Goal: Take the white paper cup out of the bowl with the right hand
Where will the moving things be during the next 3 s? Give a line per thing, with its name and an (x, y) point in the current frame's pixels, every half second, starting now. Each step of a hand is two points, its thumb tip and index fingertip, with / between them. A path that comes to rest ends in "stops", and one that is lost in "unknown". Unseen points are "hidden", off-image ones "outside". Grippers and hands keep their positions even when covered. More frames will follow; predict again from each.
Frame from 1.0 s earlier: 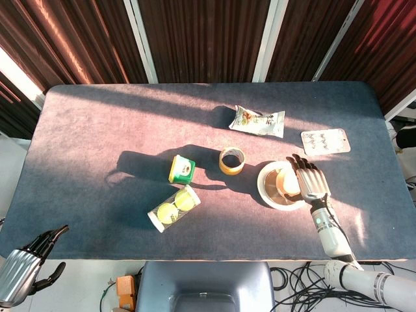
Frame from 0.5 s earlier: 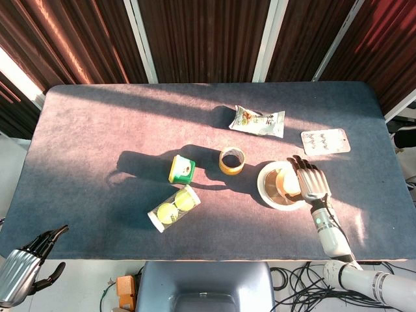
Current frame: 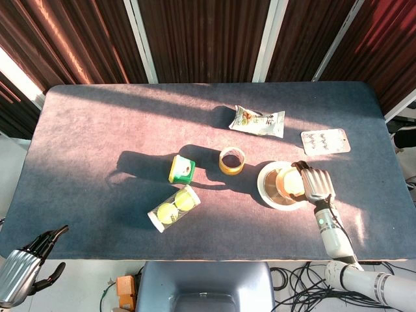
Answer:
white paper cup: (294, 183) (294, 184) (292, 183) (277, 191) (249, 214) (243, 215) (239, 215)
right robot hand: (291, 194)/(292, 165) (289, 194)/(292, 171) (288, 190)/(292, 174) (274, 197)/(276, 182) (246, 221)/(245, 204) (245, 228)/(239, 193) (264, 225)/(259, 180)

